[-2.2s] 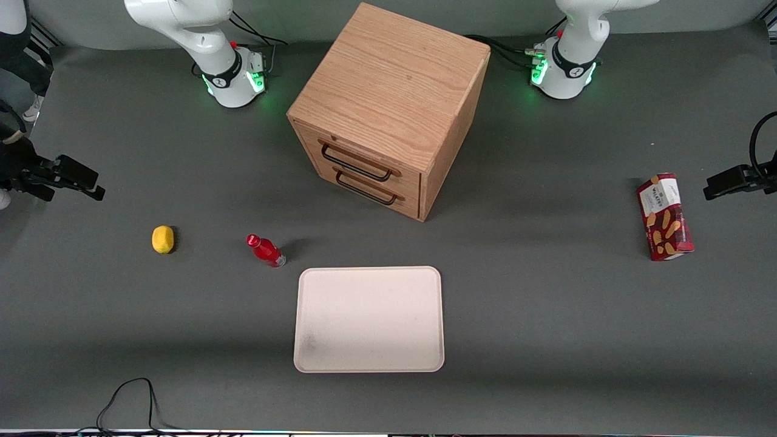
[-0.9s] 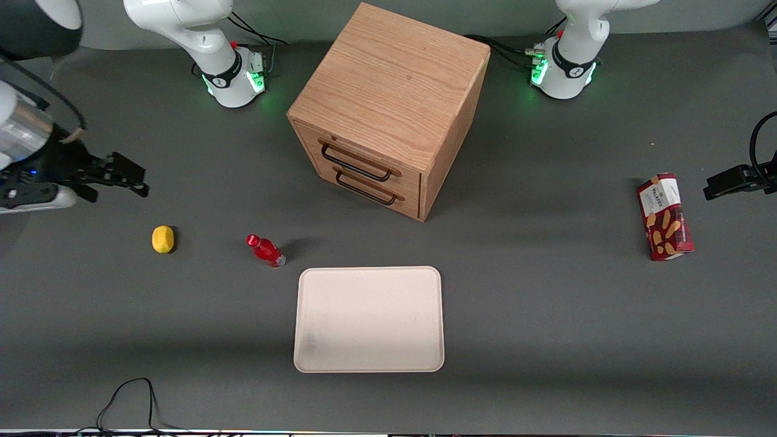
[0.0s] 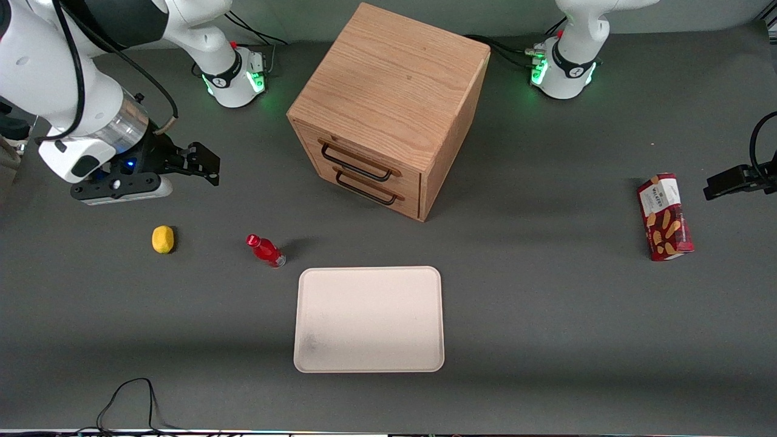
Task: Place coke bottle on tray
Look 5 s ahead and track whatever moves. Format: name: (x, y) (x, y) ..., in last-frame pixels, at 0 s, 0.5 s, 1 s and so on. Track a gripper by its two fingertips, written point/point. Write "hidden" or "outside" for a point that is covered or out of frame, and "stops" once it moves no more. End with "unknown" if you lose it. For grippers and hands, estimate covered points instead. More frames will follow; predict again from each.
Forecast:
red coke bottle: (266, 251) (266, 251) (266, 251) (266, 251) (266, 251) (266, 251) (266, 250) (267, 249) (258, 242) (235, 227) (224, 222)
gripper: (170, 188)/(216, 182) (193, 213)/(235, 209) (213, 236)/(251, 232) (226, 244)/(262, 241) (235, 247)/(270, 245) (238, 251)/(272, 248) (250, 250)/(272, 248) (254, 250)/(267, 249) (242, 245)/(255, 244) (206, 223)/(222, 221) (191, 214)/(208, 212)

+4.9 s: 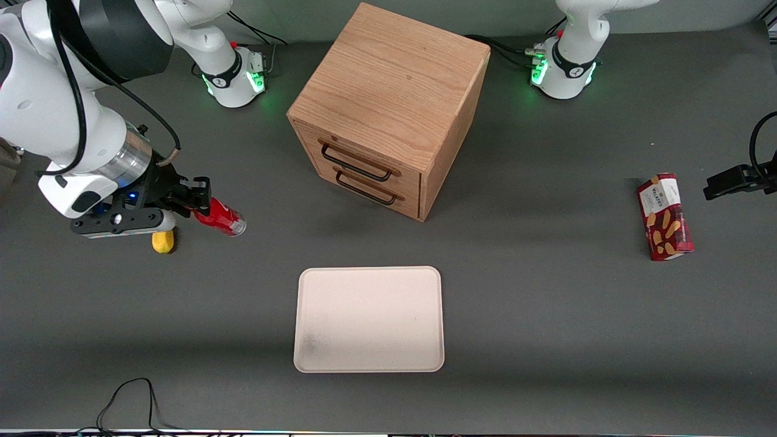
red coke bottle: (220, 216) (246, 250) (268, 281) (285, 305) (304, 319) (308, 326) stops
gripper: (191, 213)/(208, 211) (209, 244)/(226, 241) (249, 287)/(266, 284) (266, 311)/(282, 308) (285, 321)/(300, 319) (294, 331)/(308, 329) (291, 333)/(310, 330) (267, 320)/(307, 317) (182, 244)/(226, 244) (88, 192)/(134, 190) (53, 194)/(101, 190)

